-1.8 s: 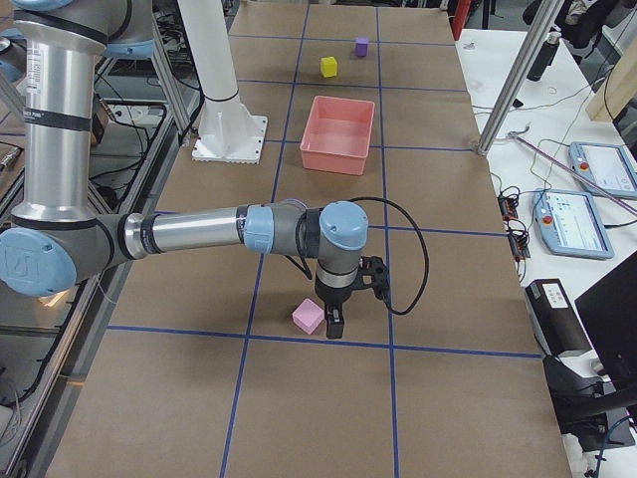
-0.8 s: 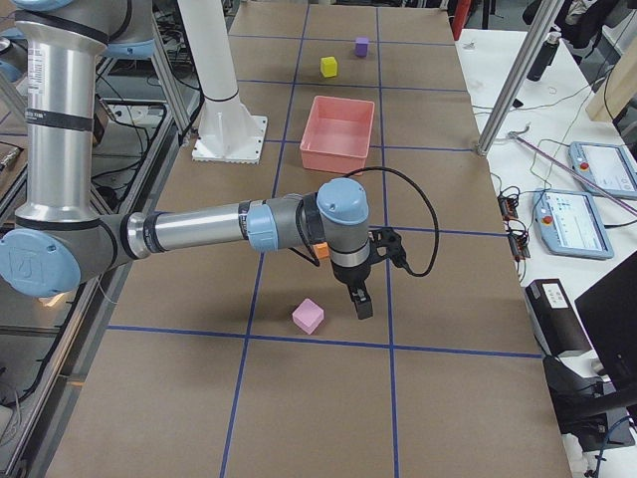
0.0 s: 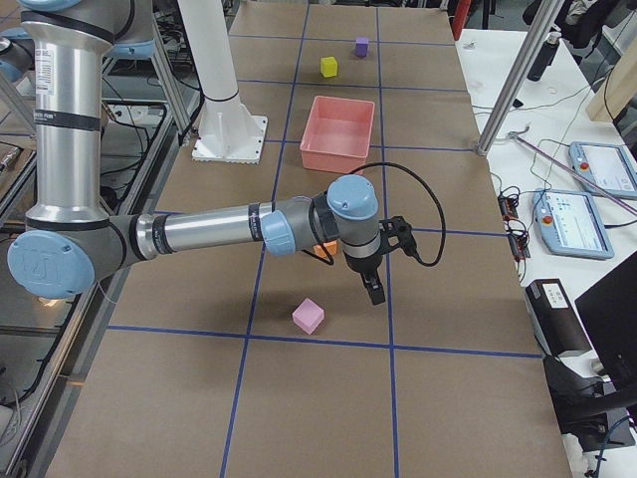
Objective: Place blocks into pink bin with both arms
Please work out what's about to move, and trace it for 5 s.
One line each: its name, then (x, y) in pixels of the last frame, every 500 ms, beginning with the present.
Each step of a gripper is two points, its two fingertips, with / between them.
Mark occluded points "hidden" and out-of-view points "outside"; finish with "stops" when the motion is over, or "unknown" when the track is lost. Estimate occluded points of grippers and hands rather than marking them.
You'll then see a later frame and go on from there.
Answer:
purple block: (361, 47) (361, 47) (361, 47) (361, 47) (361, 47) (361, 50) (359, 59) (358, 68) (349, 84) (335, 105) (322, 126)
robot's left gripper: outside/(364, 8) (366, 18)/(361, 25) (363, 30)/(360, 39) (361, 36)/(358, 46) (359, 42)/(357, 49) (360, 43)/(358, 49) (365, 40)/(363, 46) (359, 58)/(358, 63) (341, 83)/(340, 89) (327, 89)/(325, 99) (338, 54)/(332, 66)
robot's right gripper: (364, 268)/(376, 300) (365, 252)/(375, 282) (364, 251)/(373, 281) (364, 252)/(373, 282) (362, 254)/(371, 284) (361, 254)/(370, 284) (361, 253)/(370, 283) (361, 245)/(369, 275) (358, 219)/(365, 245) (350, 210)/(356, 234) (338, 214)/(344, 237)

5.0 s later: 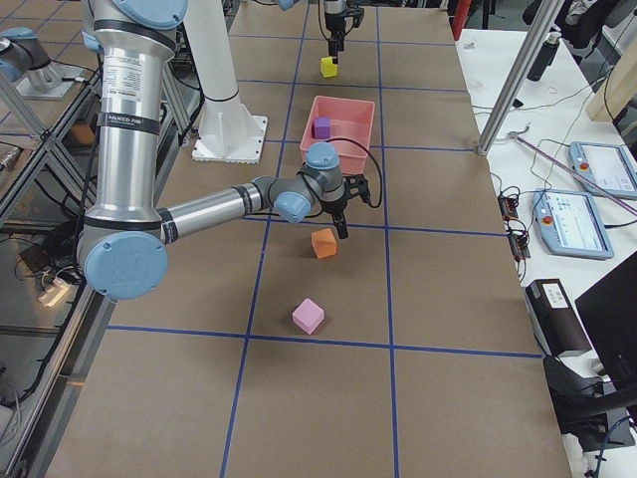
orange block: (323, 243) (323, 243) (330, 226) (337, 207) (342, 190) (340, 178) (338, 166) (336, 156) stops
robot's left gripper: (338, 53)/(332, 65) (342, 50)/(336, 62) (342, 50)/(336, 63) (343, 50)/(337, 62) (348, 44)/(340, 56) (346, 43)/(337, 54) (343, 43)/(335, 52) (341, 39)/(337, 48) (339, 39)/(341, 48) (334, 48)/(338, 57) (328, 53)/(332, 63)
robot's right gripper: (337, 215)/(344, 237) (329, 225)/(336, 247) (325, 231)/(331, 252) (331, 215)/(334, 229) (351, 171)/(352, 186) (358, 127)/(357, 140) (345, 121)/(343, 133) (342, 114)/(338, 131) (357, 113)/(355, 131) (370, 124)/(372, 144) (374, 140)/(378, 160)

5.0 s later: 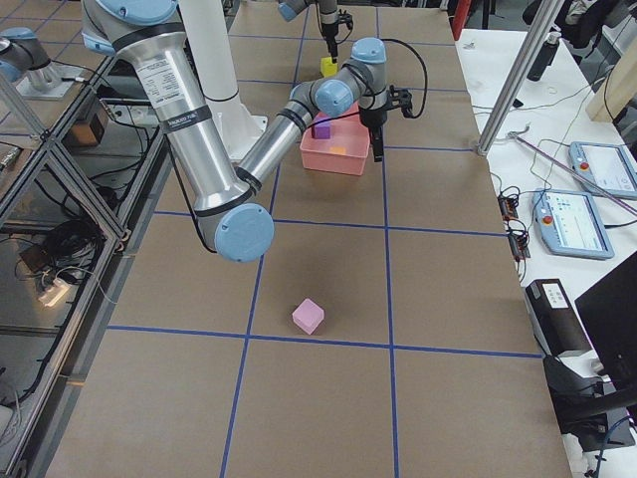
yellow block: (328, 67) (328, 67) (328, 66) (329, 61) (342, 67) (357, 81) (362, 99) (360, 117) (359, 136) stops
robot's left gripper: (328, 54)/(331, 64) (325, 57)/(328, 68) (324, 63)/(326, 71) (325, 58)/(326, 65) (338, 61)/(340, 68) (353, 78)/(355, 86) (360, 81)/(362, 94) (364, 58)/(361, 71) (370, 30)/(363, 42) (375, 18)/(365, 30) (374, 13)/(364, 25)
robot's right gripper: (374, 140)/(378, 160) (373, 146)/(377, 166) (372, 149)/(376, 169) (372, 156)/(378, 176) (369, 184)/(376, 206) (354, 222)/(364, 247) (336, 248)/(346, 275) (319, 269)/(327, 297) (312, 287)/(320, 317) (309, 290)/(326, 316) (301, 293)/(322, 314)

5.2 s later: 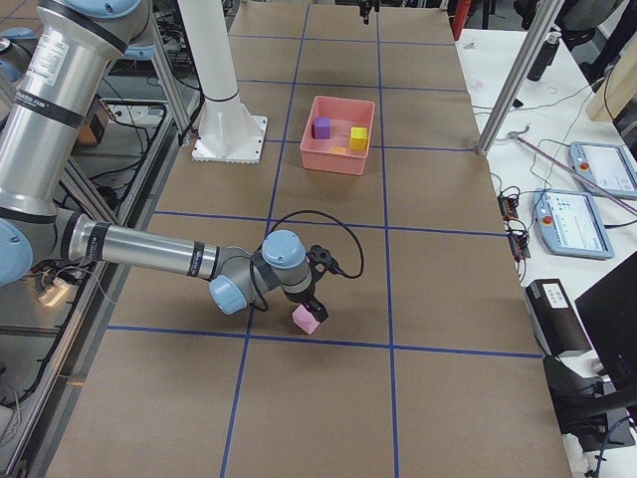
pink block: (308, 316) (308, 317) (308, 318) (309, 318) (310, 319) (331, 291) (353, 251) (371, 188) (365, 133) (350, 131) (333, 139)
robot's left gripper: (373, 14)/(363, 25) (372, 14)/(362, 25) (372, 14)/(362, 25) (372, 14)/(362, 25) (372, 14)/(362, 25) (372, 14)/(362, 25) (372, 14)/(362, 25) (370, 13)/(362, 25) (371, 2)/(364, 14) outside/(368, 7) outside/(367, 7)
robot's right gripper: (298, 296)/(319, 317) (301, 301)/(322, 322) (302, 304)/(323, 325) (300, 305)/(321, 326) (300, 309)/(320, 330) (319, 297)/(331, 312) (353, 244)/(360, 260) (372, 179)/(374, 195) (367, 125)/(366, 139) (346, 106)/(343, 121) (338, 98)/(334, 116)

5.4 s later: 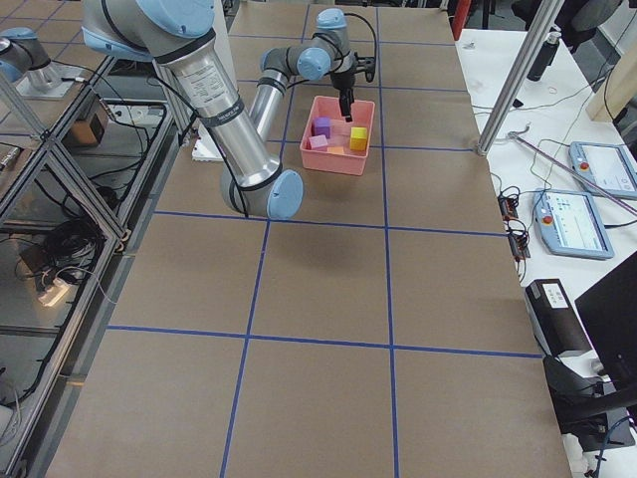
robot's left gripper: outside/(361, 7) outside outside outside outside outside outside outside/(340, 1) outside/(341, 2) outside/(346, 1) outside/(346, 0)
robot's right gripper: (352, 105)/(351, 122) (375, 131)/(380, 149) (386, 174)/(399, 194) (375, 229)/(389, 255) (360, 260)/(371, 289) (350, 282)/(358, 314) (342, 297)/(350, 329) (328, 307)/(334, 340) (319, 316)/(322, 349) (316, 319)/(319, 352) (315, 320)/(317, 354)

